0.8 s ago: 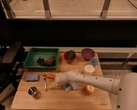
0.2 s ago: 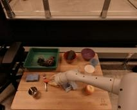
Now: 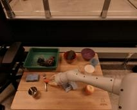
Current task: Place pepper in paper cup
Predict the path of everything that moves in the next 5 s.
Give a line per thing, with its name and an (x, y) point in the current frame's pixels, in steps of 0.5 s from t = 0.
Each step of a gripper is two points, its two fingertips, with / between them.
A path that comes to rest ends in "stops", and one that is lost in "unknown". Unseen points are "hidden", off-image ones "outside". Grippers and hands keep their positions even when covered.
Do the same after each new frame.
red pepper: (51, 82) (52, 81) (56, 79) (59, 79) (61, 80) (63, 79) (66, 78) (68, 77) (72, 79) (74, 79) (75, 78)
robot's right gripper: (50, 82)/(51, 80) (51, 80)/(52, 79) (54, 78)/(54, 77) (59, 78)/(59, 77) (61, 78)/(61, 78) (65, 77)/(65, 77) (69, 77)/(69, 76) (68, 77)/(69, 76) (71, 78)/(72, 77) (74, 78)/(75, 77) (76, 77)/(77, 77)

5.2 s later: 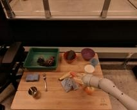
red pepper: (76, 78) (78, 78) (82, 78) (85, 77) (88, 74) (91, 70) (93, 69) (93, 69) (90, 69) (84, 73) (77, 77)
robot's right gripper: (76, 77)/(77, 76) (78, 77)/(78, 76) (82, 77)/(83, 76) (86, 76)/(86, 76) (88, 74)/(89, 73) (92, 70)/(92, 70) (94, 70)/(96, 68) (89, 70)/(96, 65) (87, 69)/(94, 64) (89, 69)/(95, 64) (90, 70)/(97, 64)

